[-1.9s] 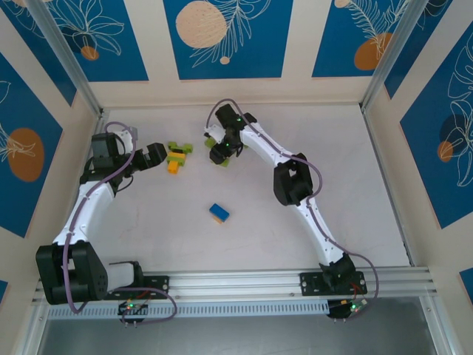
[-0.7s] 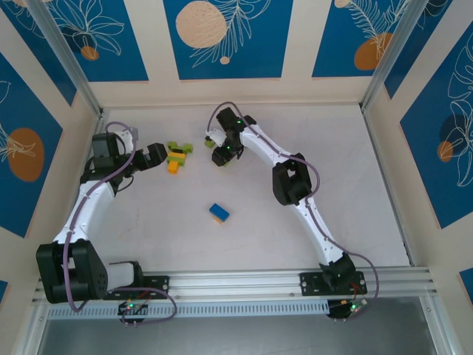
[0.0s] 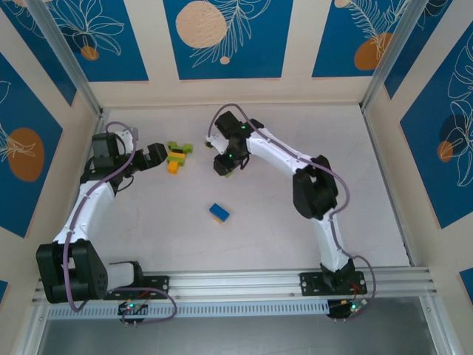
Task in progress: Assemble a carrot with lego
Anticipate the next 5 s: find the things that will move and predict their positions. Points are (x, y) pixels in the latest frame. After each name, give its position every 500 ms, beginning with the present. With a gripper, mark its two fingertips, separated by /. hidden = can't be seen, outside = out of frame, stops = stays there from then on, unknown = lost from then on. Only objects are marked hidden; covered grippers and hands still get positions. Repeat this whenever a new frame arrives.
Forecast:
long green lego brick: (225, 170) (220, 205) (220, 207) (220, 208) stops
robot's right gripper: (220, 172)/(225, 167) (217, 205)/(222, 200) (218, 208)/(224, 204) (217, 210)/(222, 205) (218, 210)/(223, 205) (217, 213)/(222, 208) stops

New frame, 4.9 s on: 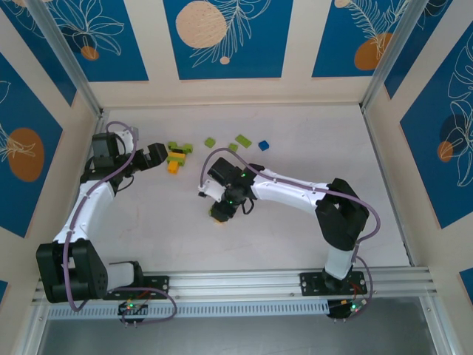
robot's right gripper: (218, 216)/(221, 210) (219, 211)/(222, 204) (219, 213)/(222, 206) (218, 213)/(221, 207) (217, 214)/(220, 208) (216, 215)/(219, 209) (215, 217)/(219, 210) (213, 213)/(217, 207) (214, 215)/(218, 209) (221, 227)/(231, 214) (217, 213)/(229, 197)

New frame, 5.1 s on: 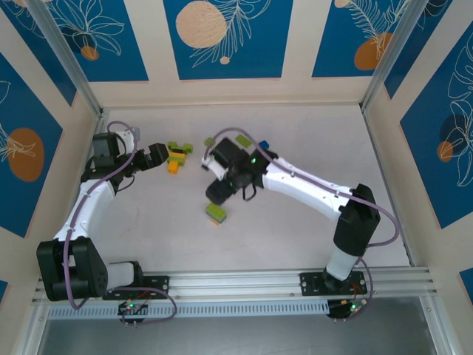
robot's right gripper: (215, 195)/(229, 181) (204, 149)/(218, 138) (205, 141)/(218, 131) (206, 150)/(218, 140) (206, 148)/(215, 140) (205, 148)/(213, 140) (207, 149)/(214, 142) (208, 148)/(214, 143) (211, 149)/(216, 145) (226, 161)/(230, 157) (244, 188)/(250, 185)

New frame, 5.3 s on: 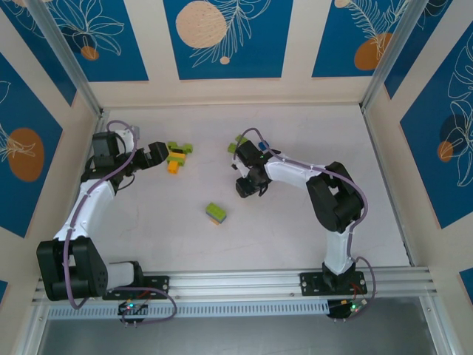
robot's right gripper: (243, 192)/(252, 187) (241, 192)/(251, 186) (239, 192)/(248, 187) (239, 191)/(247, 186) (239, 191)/(246, 187) (240, 190)/(246, 186) (221, 200)/(225, 195) (215, 207)/(220, 202) (216, 210)/(220, 204) stops

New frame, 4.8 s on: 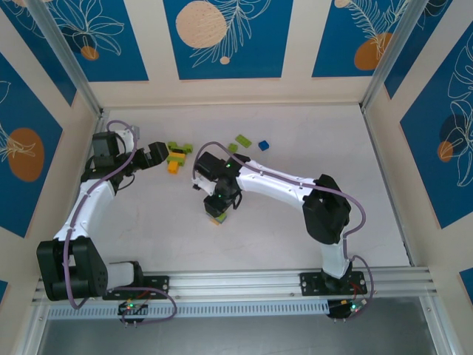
robot's right gripper: (215, 212)/(219, 207) (215, 213)/(219, 207) (214, 213)/(219, 208) (213, 213)/(219, 207) (215, 222)/(223, 212) (211, 217)/(222, 203) (227, 156)/(242, 146) (240, 141)/(253, 134) (239, 141)/(251, 134) stops

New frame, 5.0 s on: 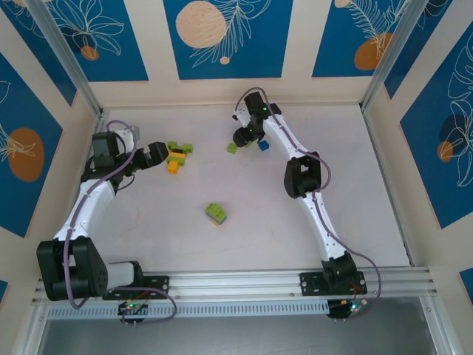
long green lego brick: (243, 141) (243, 141) hidden hidden hidden (236, 193) hidden hidden hidden hidden hidden
robot's right gripper: (239, 142)/(250, 135) (240, 144)/(249, 138) (241, 144)/(248, 139) (243, 145)/(248, 142) (242, 154)/(248, 151) (244, 189)/(250, 185) (227, 206)/(233, 201) (220, 208)/(226, 203) (215, 211)/(221, 206) stops

